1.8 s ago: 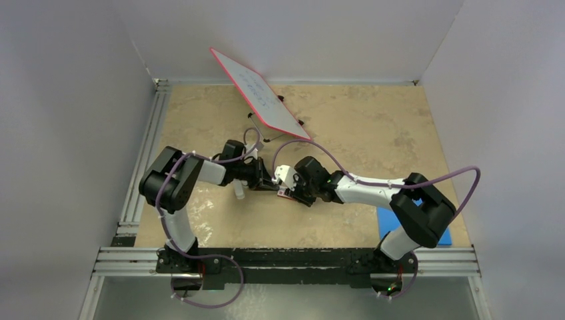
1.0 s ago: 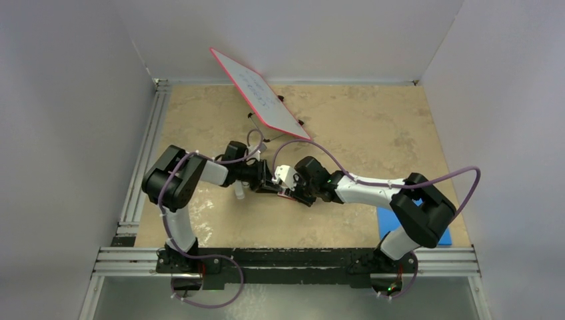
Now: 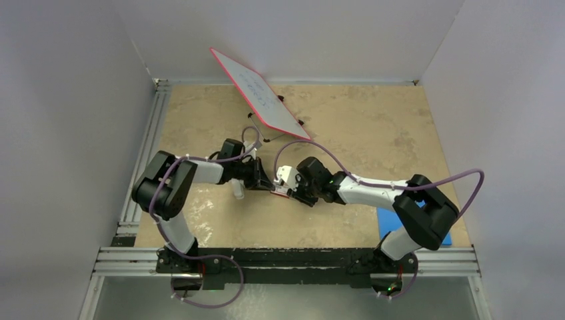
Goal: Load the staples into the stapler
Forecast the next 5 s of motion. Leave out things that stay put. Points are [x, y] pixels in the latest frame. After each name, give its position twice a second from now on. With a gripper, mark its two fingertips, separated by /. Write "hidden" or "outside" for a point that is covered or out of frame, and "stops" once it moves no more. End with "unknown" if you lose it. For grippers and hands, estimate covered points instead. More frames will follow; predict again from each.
robot's left gripper: [274, 188]/[274, 187] [271, 184]/[271, 184] [270, 183]/[270, 183] [272, 184]/[273, 184] [272, 184]/[272, 184] [269, 182]/[273, 181] [260, 167]/[270, 165] [260, 181]/[275, 181] [271, 204]/[280, 203] [283, 191]/[287, 190] [281, 177]/[285, 175]
robot's right gripper: [300, 200]/[303, 192] [303, 202]/[306, 193] [302, 206]/[309, 186] [294, 202]/[300, 185] [299, 196]/[302, 188] [302, 202]/[309, 182] [294, 172]/[311, 156] [303, 156]/[327, 152] [307, 179]/[314, 181] [298, 197]/[307, 199] [298, 201]/[307, 203]

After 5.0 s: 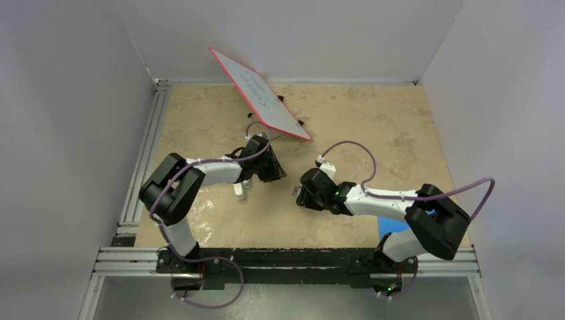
white stapler: [237, 185] [237, 185] [237, 185] hidden hidden hidden hidden hidden hidden [276, 187] [275, 189]
small tray of staples: [306, 194] hidden hidden hidden hidden [307, 178] stops
robot's left gripper: [280, 176]/[284, 174] [269, 169]/[274, 166] [261, 162]/[269, 159] [218, 171]/[231, 163] [196, 166]/[211, 156] [185, 169]/[202, 157] [188, 169]/[205, 157] [200, 170]/[216, 159] [234, 184]/[248, 176] [260, 200]/[270, 195] [268, 203]/[273, 200]
robot's right gripper: [297, 200]/[306, 202] [299, 188]/[308, 190] [295, 175]/[304, 177] [266, 184]/[280, 183] [229, 204]/[247, 199] [234, 196]/[248, 193] [238, 187]/[245, 185] [261, 200]/[268, 198] [280, 202]/[288, 201] [277, 193]/[284, 193] [273, 193]/[280, 194]

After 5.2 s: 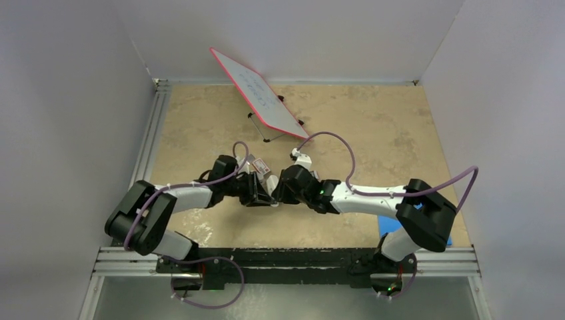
white stapler: [274, 190] [275, 191] [276, 190] [277, 189] [278, 188] [279, 186] [281, 186] [282, 187] [283, 187] stops
robot's right gripper: [273, 194]/[280, 195] [274, 195]/[280, 196] [278, 191]/[284, 192] [284, 179]/[290, 179] [287, 171]/[293, 172] [287, 159]/[293, 161] [284, 156]/[293, 159] [285, 162]/[302, 167] [284, 159]/[300, 163] [286, 156]/[301, 160] [290, 154]/[304, 159]

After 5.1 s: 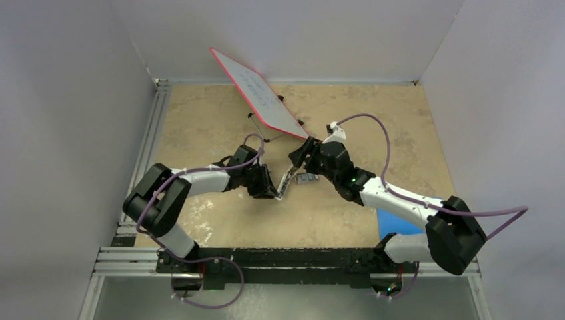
robot's left gripper: [272, 195]/[276, 194] [273, 195]/[275, 194] [264, 196]/[267, 196] [259, 193]/[263, 192] [255, 195]/[259, 194] [253, 195]/[257, 193] [258, 194]/[262, 193] [259, 195]/[266, 192] [262, 198]/[271, 194] [266, 199]/[272, 196] [272, 200]/[276, 197]
robot's right gripper: [291, 154]/[305, 158] [291, 155]/[305, 159] [289, 159]/[303, 160] [291, 165]/[306, 167] [273, 178]/[291, 178] [273, 188]/[286, 190] [277, 194]/[285, 193] [280, 197]/[290, 196] [279, 195]/[289, 194] [279, 193]/[286, 193] [278, 192]/[284, 192]

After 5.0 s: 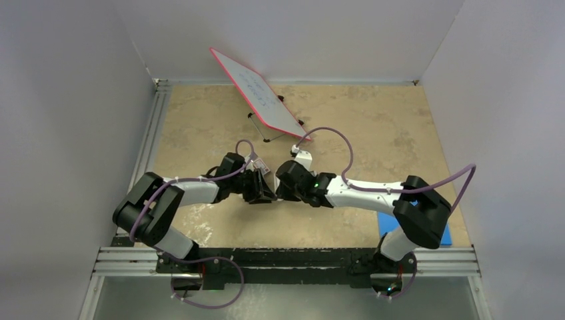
robot's right gripper: [278, 192]/[284, 192] [277, 193]/[283, 194] [286, 179]/[292, 180] [286, 158]/[292, 159] [282, 151]/[289, 152] [278, 154]/[291, 156] [273, 184]/[289, 184] [280, 194]/[290, 195] [284, 196]/[291, 197] [293, 169]/[300, 171] [290, 155]/[296, 156]

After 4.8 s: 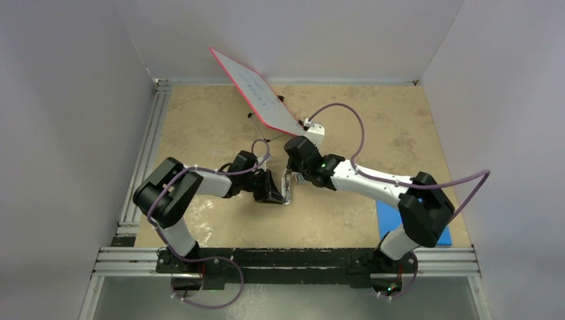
robot's left gripper: [283, 202]/[284, 201] [283, 202]/[284, 201] [283, 202]/[284, 201] [281, 201]/[284, 200] [280, 201]/[282, 200] [277, 200]/[281, 199] [276, 201]/[278, 200] [270, 202]/[272, 201] [250, 187]/[257, 184] stops
robot's right gripper: [291, 158]/[298, 159] [286, 152]/[294, 154] [280, 160]/[294, 162] [281, 164]/[294, 166] [279, 163]/[294, 165] [280, 160]/[295, 162] [281, 157]/[296, 159] [282, 163]/[297, 165] [279, 181]/[292, 183] [282, 180]/[287, 181] [280, 177]/[286, 178]

